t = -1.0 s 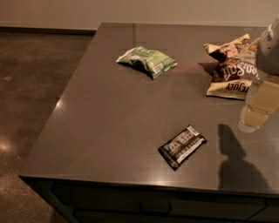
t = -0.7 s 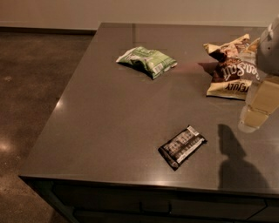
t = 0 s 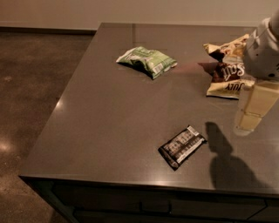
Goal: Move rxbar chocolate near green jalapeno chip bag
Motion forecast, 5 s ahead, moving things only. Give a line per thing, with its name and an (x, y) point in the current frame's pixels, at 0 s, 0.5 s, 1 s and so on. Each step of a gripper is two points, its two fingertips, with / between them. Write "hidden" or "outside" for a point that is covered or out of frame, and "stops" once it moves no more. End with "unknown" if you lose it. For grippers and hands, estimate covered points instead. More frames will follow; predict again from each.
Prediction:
black rxbar chocolate bar: (183, 147) (183, 147) (183, 147) (183, 147) (183, 147) (183, 147) (183, 147) (179, 144) (177, 135) (174, 113) (168, 99)
robot gripper with tan fingers: (241, 132)/(225, 60) (230, 142)/(204, 72) (218, 152)/(188, 86) (215, 162)/(179, 98) (213, 169)/(174, 107) (206, 169)/(173, 116) (199, 165)/(177, 128) (191, 153)/(177, 128) (187, 142)/(177, 119) (180, 121)/(175, 101) (173, 106)/(172, 90)

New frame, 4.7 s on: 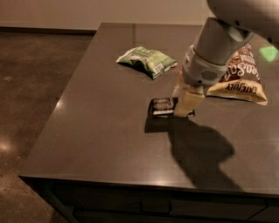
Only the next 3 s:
black rxbar chocolate bar: (171, 108) (166, 95) (164, 87) (163, 82) (160, 81) (158, 83) (159, 88)
robot gripper with tan fingers: (178, 115)/(174, 96) (170, 102)/(170, 86) (166, 95)/(168, 81) (163, 90)/(166, 77) (160, 88)/(163, 76) (157, 90)/(162, 74) (153, 96)/(165, 70)

